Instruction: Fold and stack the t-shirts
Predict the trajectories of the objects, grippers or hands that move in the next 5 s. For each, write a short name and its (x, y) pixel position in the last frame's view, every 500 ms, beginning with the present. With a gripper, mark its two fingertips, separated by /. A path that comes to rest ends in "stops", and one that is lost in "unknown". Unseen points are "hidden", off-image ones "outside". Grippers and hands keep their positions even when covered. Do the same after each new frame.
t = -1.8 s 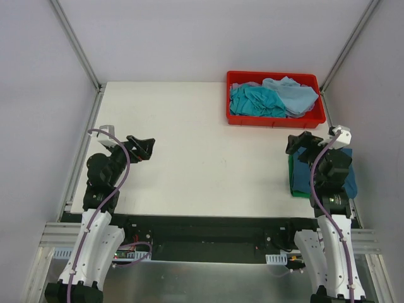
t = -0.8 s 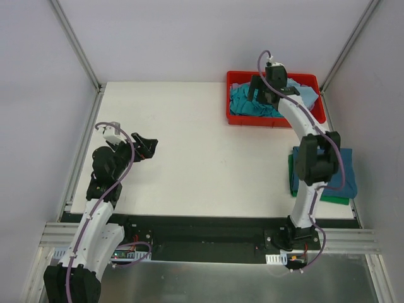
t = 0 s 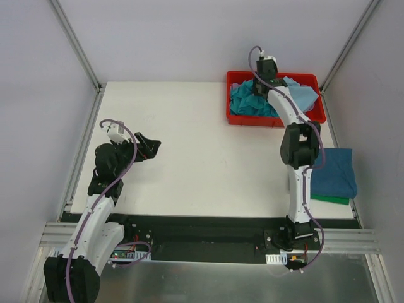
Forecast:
teal t-shirt: (255, 100) (210, 102) (196, 127) (210, 161) (210, 161) (210, 161) (208, 160) (196, 152) (197, 133) (184, 110) (178, 105)
robot's left gripper: (142, 143)/(159, 140) (138, 140)/(155, 138) (126, 143)/(143, 137) (137, 162)/(152, 150) (151, 161)/(162, 150) (160, 157)/(165, 152) (162, 149)/(163, 149) (141, 120)/(141, 120) (110, 73)/(110, 73) (113, 27)/(113, 26) (116, 105)/(116, 105)
robot's right gripper: (258, 91)/(258, 91) (216, 47)/(216, 47) (219, 102)/(222, 101) (247, 144)/(268, 144) (244, 167)/(264, 169) (245, 170)/(265, 175) (254, 168)/(255, 168) (266, 140)/(266, 140) (298, 100)/(298, 100) (242, 53)/(242, 53) (245, 96)/(245, 96)

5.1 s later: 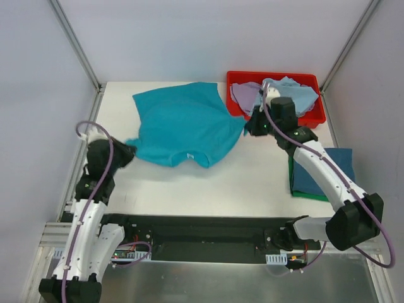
teal t-shirt: (186, 125) (197, 149) (200, 153) (202, 155) (202, 156) (201, 157) (200, 157) (200, 158) (205, 158) (216, 158) (216, 158)
robot's left gripper: (134, 146)/(135, 146) (155, 191)/(155, 190) (156, 196)/(159, 192) (141, 183)/(155, 169) (171, 161)/(189, 154) (184, 190)/(203, 188) (202, 186)/(221, 188) (162, 151)/(181, 144) (159, 159)/(176, 149) (176, 176)/(194, 169) (157, 170)/(174, 160)
robot's right gripper: (246, 125)/(246, 125) (264, 152)/(264, 152) (270, 170)/(275, 171) (259, 161)/(280, 165) (230, 178)/(248, 177) (228, 164)/(246, 166) (234, 152)/(253, 151) (208, 195)/(225, 189) (214, 186)/(232, 186) (246, 156)/(264, 160) (229, 193)/(246, 189)

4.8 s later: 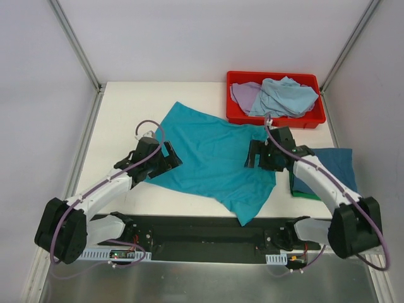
robot's left gripper: (163, 170)/(181, 161) (157, 176)/(174, 165) (157, 176)/(174, 165) (157, 175)/(174, 165) (160, 173)/(177, 162) (159, 168)/(176, 157) (151, 175)/(167, 163) (148, 177)/(166, 165) (148, 171)/(166, 160) (136, 180)/(151, 164) (128, 187)/(140, 171)
robot's right gripper: (245, 166)/(264, 168) (223, 211)/(240, 204) (212, 224)/(225, 214) (227, 215)/(244, 209) (239, 180)/(258, 182) (245, 178)/(265, 177) (239, 203)/(253, 199) (244, 201)/(244, 201) (255, 174)/(258, 173) (257, 174)/(278, 176) (248, 189)/(266, 191)

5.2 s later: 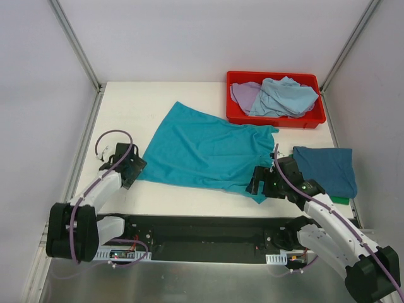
teal t-shirt: (213, 154) (213, 154) (213, 155) (213, 155) (213, 155) (212, 157) (210, 166) (208, 170) (210, 154) (206, 130) (219, 153)
robot's left gripper: (132, 181)/(143, 167) (142, 171)/(142, 170) (142, 173)/(143, 172) (142, 174)/(143, 173) (143, 174)/(143, 173) (140, 170)/(141, 170) (132, 178)/(132, 177) (128, 183)/(128, 183) (121, 146)/(122, 146) (86, 93)/(86, 93) (90, 81)/(90, 80)
robot's right gripper: (247, 189)/(265, 192) (248, 195)/(266, 198) (255, 199)/(259, 200) (259, 199)/(264, 200) (263, 198)/(263, 198) (257, 203)/(257, 203) (261, 221)/(261, 221) (262, 228)/(262, 228) (275, 167)/(275, 167) (338, 110)/(338, 110) (356, 90)/(356, 90)

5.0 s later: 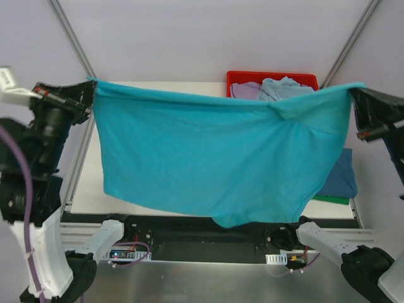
teal t-shirt: (220, 155) (205, 181) (206, 178) (202, 180) (200, 184) (199, 187) (198, 188) (198, 189) (200, 182) (201, 171) (201, 169)
robot's left gripper: (95, 79)/(96, 79) (145, 118)/(145, 118) (152, 119)/(153, 119) (150, 119)/(150, 119) (148, 127)/(148, 127) (134, 132)/(137, 130) (125, 137)/(142, 126) (145, 148)/(161, 138) (139, 153)/(155, 142) (138, 144)/(154, 132) (121, 179)/(136, 162)
robot's right gripper: (352, 83)/(352, 83) (269, 111)/(269, 111) (251, 120)/(251, 120) (254, 144)/(254, 144) (253, 164)/(253, 164) (249, 191)/(249, 191) (242, 186)/(260, 192) (236, 167)/(255, 173) (242, 151)/(258, 159) (249, 139)/(267, 145) (243, 173)/(263, 168)

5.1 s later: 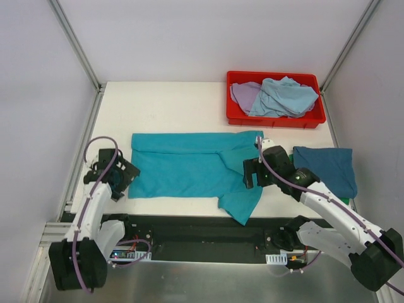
teal t-shirt: (201, 169) (201, 169) (201, 169) (201, 168) (201, 167) (200, 163) (198, 155) (197, 153) stops
robot's left gripper: (123, 193)/(137, 175) (130, 200)/(135, 191) (133, 192)/(133, 191) (132, 190)/(133, 190) (132, 190)/(132, 190) (130, 182)/(131, 181) (128, 162)/(129, 161) (131, 152)/(131, 152) (135, 141)/(135, 141) (128, 137)/(142, 121) (153, 139)/(169, 127)
robot's right gripper: (244, 180)/(264, 175) (245, 188)/(265, 182) (242, 192)/(261, 185) (232, 220)/(243, 209) (236, 210)/(238, 208) (239, 194)/(240, 193) (244, 163)/(245, 163) (244, 153)/(245, 153) (244, 149)/(245, 149) (242, 136)/(262, 131) (234, 154)/(254, 153)

